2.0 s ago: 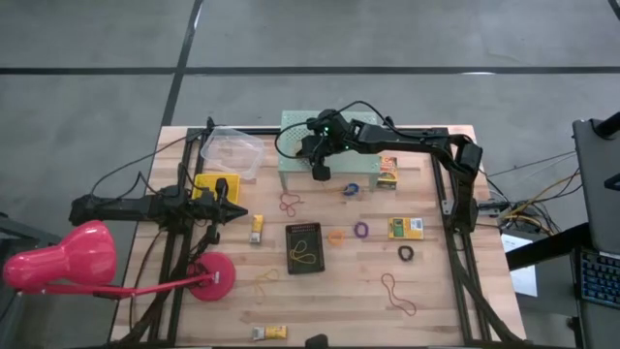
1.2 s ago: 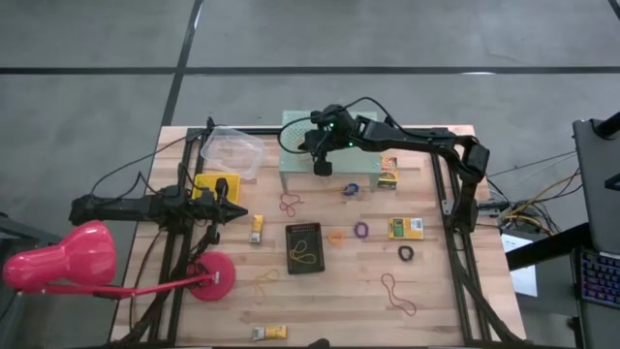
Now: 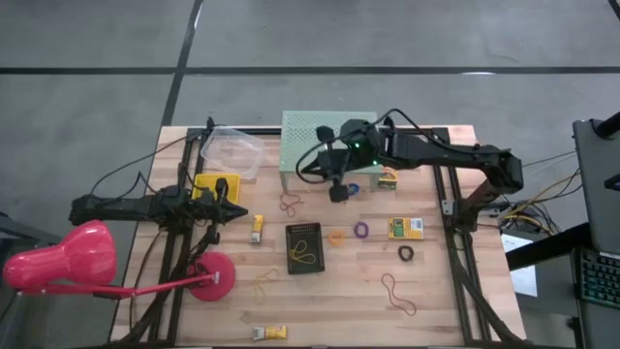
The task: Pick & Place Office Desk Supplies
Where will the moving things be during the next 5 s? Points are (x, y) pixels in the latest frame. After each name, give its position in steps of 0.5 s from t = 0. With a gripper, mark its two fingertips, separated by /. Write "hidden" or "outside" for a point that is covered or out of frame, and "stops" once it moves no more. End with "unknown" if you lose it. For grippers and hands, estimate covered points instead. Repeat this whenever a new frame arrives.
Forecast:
yellow rubber band: (312, 184) (313, 232) (309, 241) (305, 251) stops
robot's right gripper: (302, 173)/(302, 172) (307, 216)/(307, 216) (309, 241)/(309, 241) (306, 249)/(306, 249) (309, 251)/(309, 251) (309, 247)/(309, 247) (307, 246)/(307, 246) (305, 248)/(305, 247) (304, 251)/(302, 245) (302, 246)/(301, 241) (302, 233)/(302, 228)

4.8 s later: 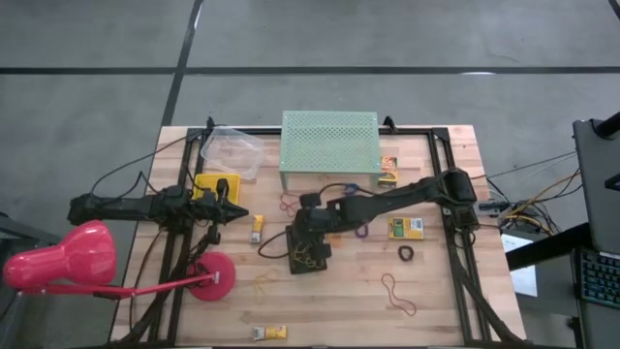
robot's right gripper: (301, 231)/(300, 227) (311, 222)/(311, 218) (329, 217)/(330, 213) (342, 216)/(344, 209) (342, 221)/(344, 213) (342, 208)/(343, 200) (339, 206)/(340, 199) (338, 202)/(340, 194) (338, 200)/(339, 193) stops

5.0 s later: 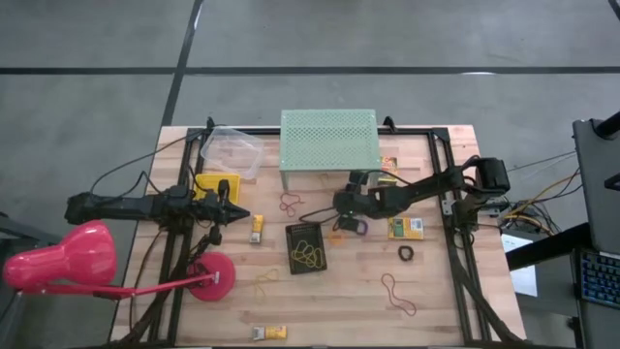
robot's right gripper: (338, 196)/(340, 189) (337, 201)/(339, 194) (338, 206)/(340, 198) (336, 200)/(339, 194) (332, 196)/(335, 190) (332, 199)/(335, 192) (334, 197)/(337, 190) (334, 198)/(335, 193) (334, 197)/(334, 197) (332, 199)/(332, 199) (335, 188)/(335, 188)

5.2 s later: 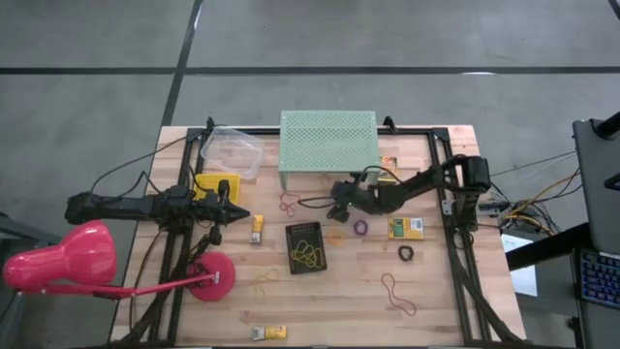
robot's right gripper: (334, 187)/(334, 187) (333, 195)/(333, 195) (330, 211)/(330, 211) (334, 211)/(334, 211) (335, 201)/(335, 201) (336, 203)/(338, 198) (338, 197)/(343, 193) stops

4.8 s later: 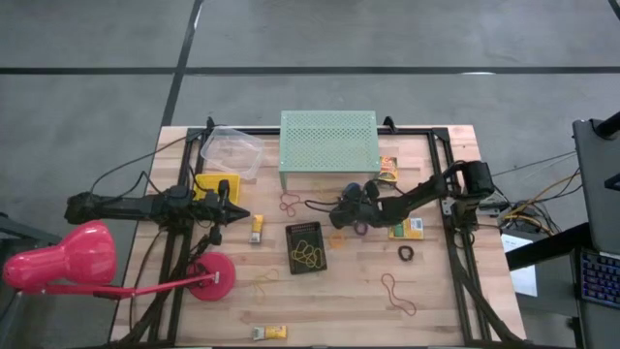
yellow rubber band: (330, 193) (330, 193) (331, 194) (328, 208) (325, 223) (318, 242) (311, 253) (308, 255) (305, 257) stops
robot's right gripper: (338, 198)/(342, 195) (339, 197)/(340, 196) (338, 199)/(338, 199) (336, 200)/(336, 200) (337, 199)/(337, 199) (325, 228)/(325, 227) (318, 243)/(318, 243) (311, 249)/(311, 249) (310, 250)/(310, 250) (310, 251)/(310, 251) (311, 256)/(310, 249)

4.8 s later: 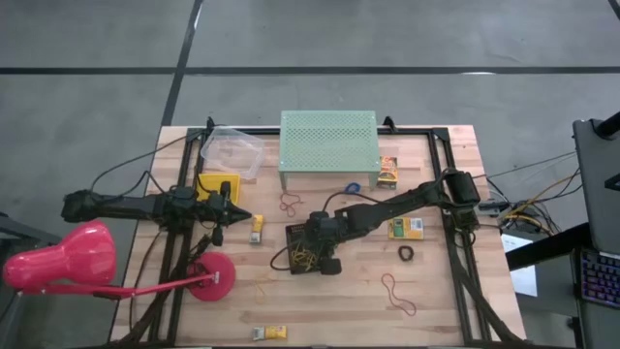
robot's right gripper: (311, 254)/(310, 251) (311, 255)/(309, 246) (306, 249)/(306, 239) (307, 251)/(306, 241) (294, 245)/(292, 235) (328, 231)/(326, 220) (349, 233)/(351, 223) (374, 265)/(379, 258) (388, 292)/(395, 286) (389, 298)/(397, 292) (390, 299)/(397, 293)

